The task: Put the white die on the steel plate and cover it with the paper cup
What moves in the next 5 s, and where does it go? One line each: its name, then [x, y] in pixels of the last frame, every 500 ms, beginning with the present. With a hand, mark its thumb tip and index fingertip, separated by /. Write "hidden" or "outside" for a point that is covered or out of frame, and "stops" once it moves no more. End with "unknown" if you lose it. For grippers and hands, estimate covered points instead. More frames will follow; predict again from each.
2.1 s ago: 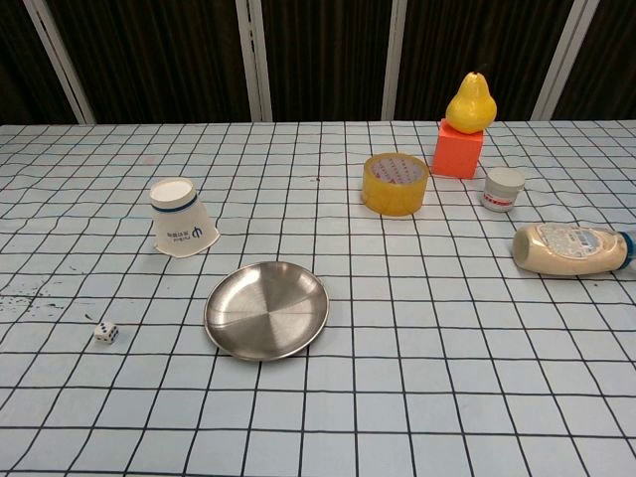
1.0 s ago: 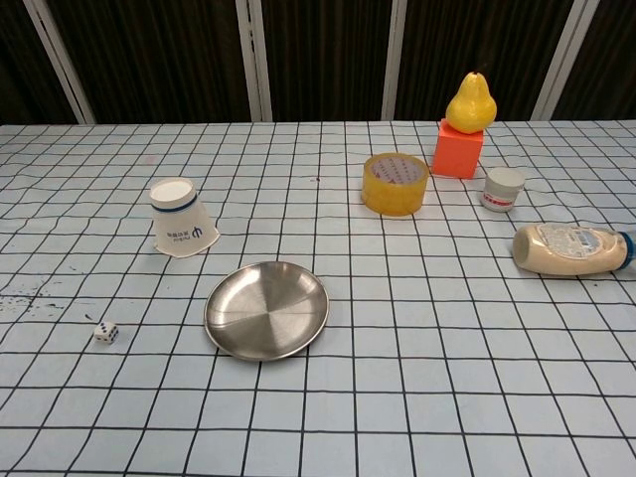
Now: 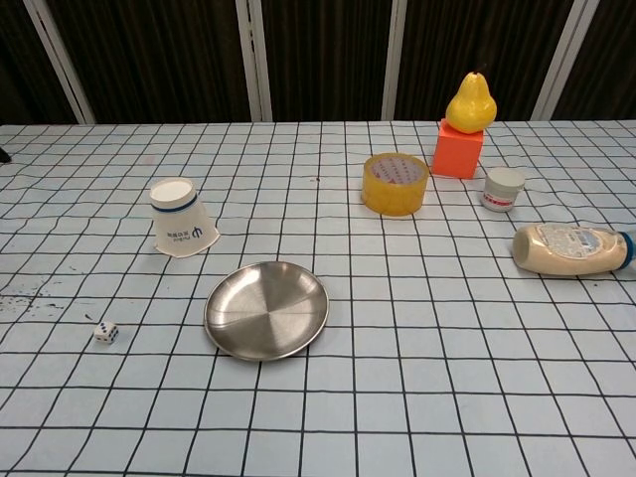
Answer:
robot hand with orange thumb: outside [84, 310]/[102, 277] [84, 340]/[102, 309] [98, 339]/[112, 313] [105, 342]/[119, 318] [109, 340]/[114, 324] [99, 335]/[111, 313] [85, 333]/[106, 303] [83, 336]/[99, 313] [89, 337]/[104, 315] [94, 337]/[107, 317]

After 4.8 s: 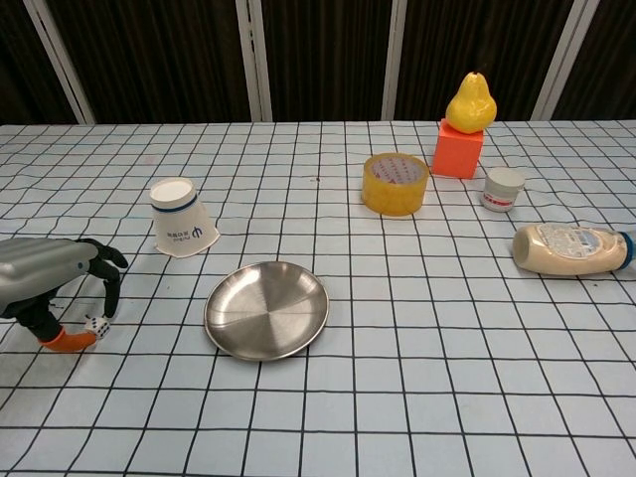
white die: [97, 327] [96, 328] [96, 328] [137, 311] [220, 289] [255, 295] [267, 305] [274, 311] stops
robot hand with orange thumb: [94, 337]/[109, 316] [94, 336]/[104, 319] [94, 336]/[103, 320] [136, 319]/[144, 301] [219, 296]/[226, 278] [256, 301]/[261, 284] [255, 300]/[269, 268] [250, 269]/[274, 218] [152, 149]/[174, 71] [73, 109]/[89, 31] [89, 138]/[100, 75]

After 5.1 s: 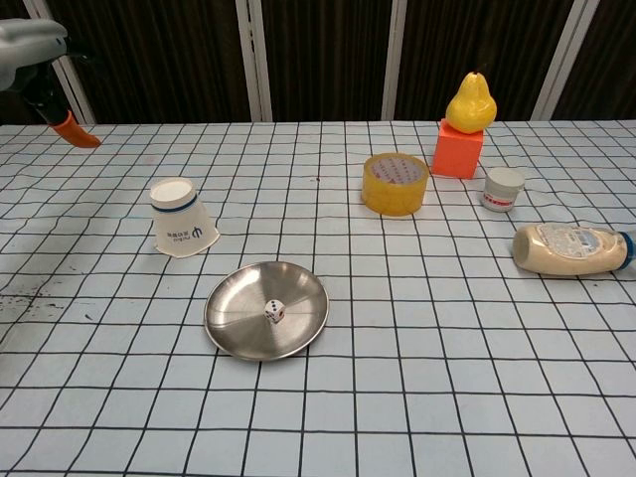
white paper cup with blue stripe: [182, 219] [182, 219] [182, 219] [182, 219] [182, 219] [182, 219] [183, 218] [188, 216] [193, 214] [223, 206] [276, 204]
robot hand with orange thumb: [98, 143]/[107, 82] [125, 151]/[133, 101] [127, 174]/[135, 130] [142, 196]/[150, 148] [161, 210]/[170, 156] [169, 214]/[179, 162] [176, 212]/[183, 170] [189, 209]/[194, 174] [194, 207]/[200, 172] [219, 196]/[224, 159] [268, 189]/[276, 150]

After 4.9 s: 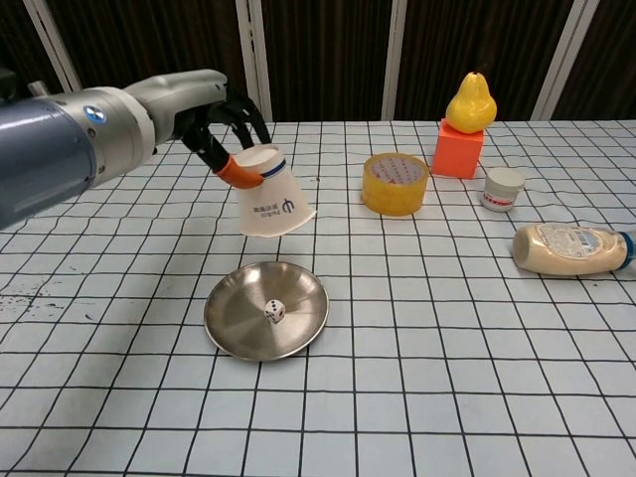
white paper cup with blue stripe: [270, 194] [299, 243] [269, 259] [274, 283] [277, 290] [270, 295] [270, 282] [288, 287] [287, 314] [277, 276] [294, 271]
round steel plate: [266, 311] [266, 311] [266, 311] [266, 311] [267, 311] [265, 312] [265, 312] [276, 309] [290, 318] stops
robot hand with orange thumb: [261, 180]/[266, 142] [294, 225]/[314, 184] [268, 247]/[285, 207] [272, 275]/[293, 234] [269, 286]/[294, 242] [258, 295]/[284, 250] [261, 283]/[282, 239] [286, 297]/[308, 251] [283, 319]/[303, 269] [273, 283]/[295, 238] [295, 284]/[316, 238]

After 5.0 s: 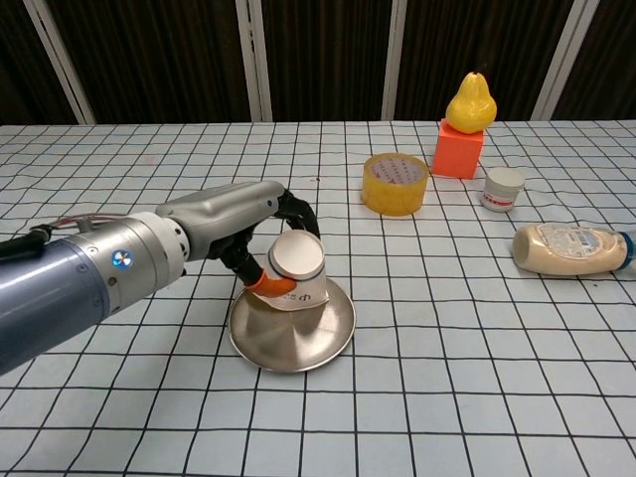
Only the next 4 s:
white paper cup with blue stripe: [294, 271] [321, 291] [301, 290] [308, 315] [305, 294] [223, 207] [149, 183] [114, 220] [122, 235]
round steel plate: [291, 320] [293, 319] [293, 320] [297, 328] [304, 337] stops
robot hand with orange thumb: [295, 284]/[316, 238] [321, 309]/[347, 261] [296, 298]/[316, 253] [307, 333]/[324, 275] [306, 310]/[319, 251] [224, 223]/[234, 166] [150, 196]/[155, 143] [118, 231]/[120, 182] [128, 247]/[132, 196]

